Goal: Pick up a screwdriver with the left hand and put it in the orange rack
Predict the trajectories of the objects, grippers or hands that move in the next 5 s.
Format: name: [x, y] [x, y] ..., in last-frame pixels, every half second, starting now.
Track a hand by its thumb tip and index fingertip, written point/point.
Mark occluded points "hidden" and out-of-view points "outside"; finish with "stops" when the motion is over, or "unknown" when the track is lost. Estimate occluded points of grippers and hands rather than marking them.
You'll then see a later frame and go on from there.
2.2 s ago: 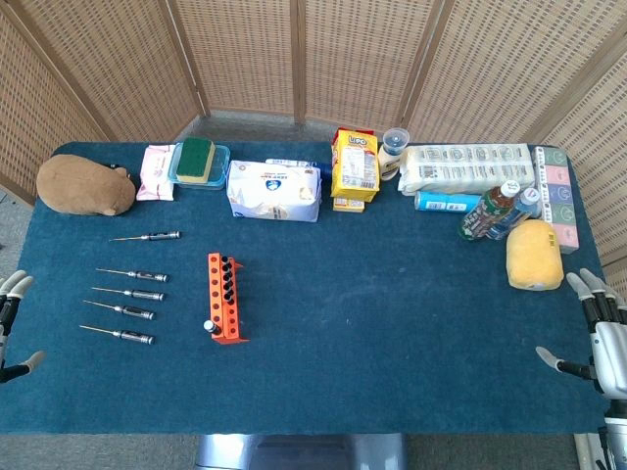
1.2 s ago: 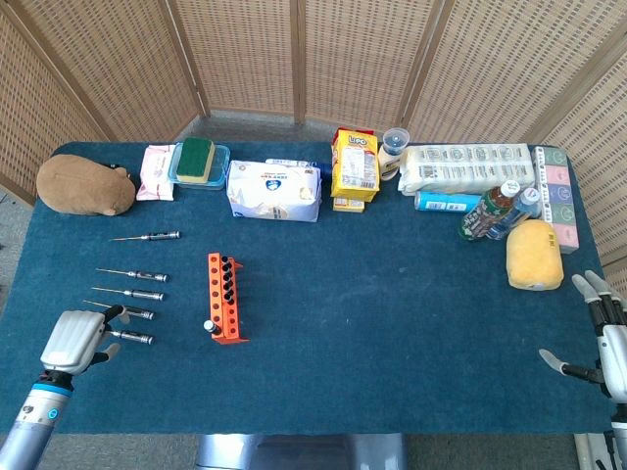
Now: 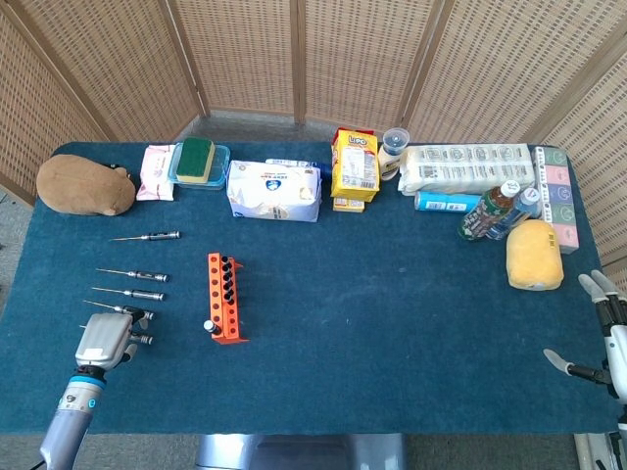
black-handled screwdriver: [122, 335] [122, 335] [122, 335] [124, 331] [129, 323] [127, 316] [133, 311] [148, 309] [170, 311] [184, 315] [187, 317]
left robot hand: [135, 347]/[145, 327] [140, 346]/[151, 330] [144, 344]/[152, 332] [145, 344]/[153, 335] [142, 345]/[150, 336] [123, 339]/[133, 326] [118, 329]/[126, 317] [124, 321]/[133, 312] [145, 321]/[154, 314] [159, 324]/[168, 317] [163, 325]/[172, 318]

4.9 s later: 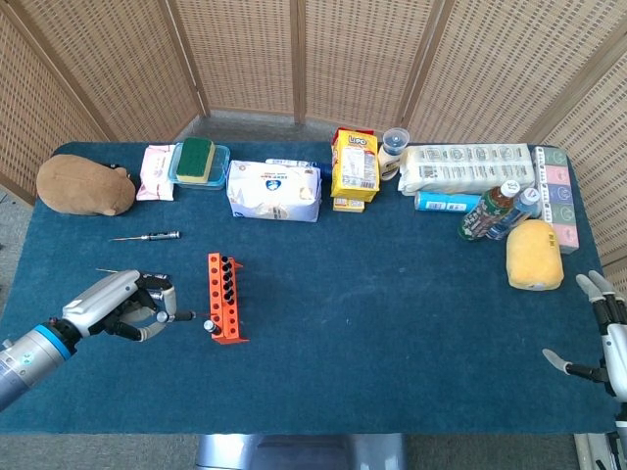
black-handled screwdriver: [186, 316] [188, 319] [188, 319] [191, 317] [195, 315] [201, 313] [208, 312] stops
left robot hand: [163, 324]/[171, 317] [166, 326]/[173, 320] [166, 326]/[173, 320] [169, 323]/[177, 317] [177, 319]/[185, 312] [186, 316]/[194, 308] [196, 314]/[205, 305] stops

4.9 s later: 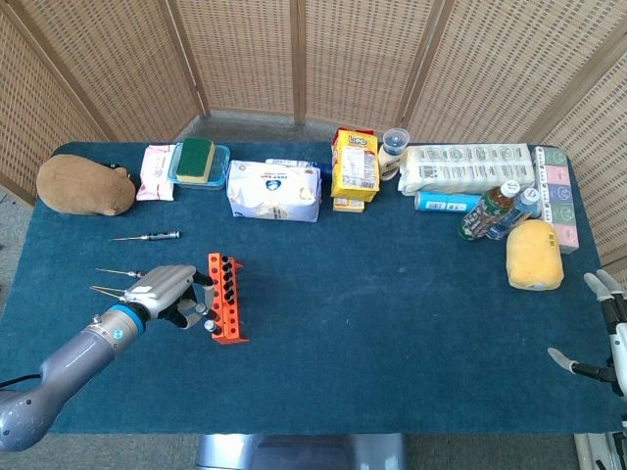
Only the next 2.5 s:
left robot hand: [200, 315]/[209, 306] [199, 313]/[209, 305] [200, 316]/[213, 307] [195, 316]/[208, 307] [190, 308]/[205, 293] [134, 315]/[163, 236]

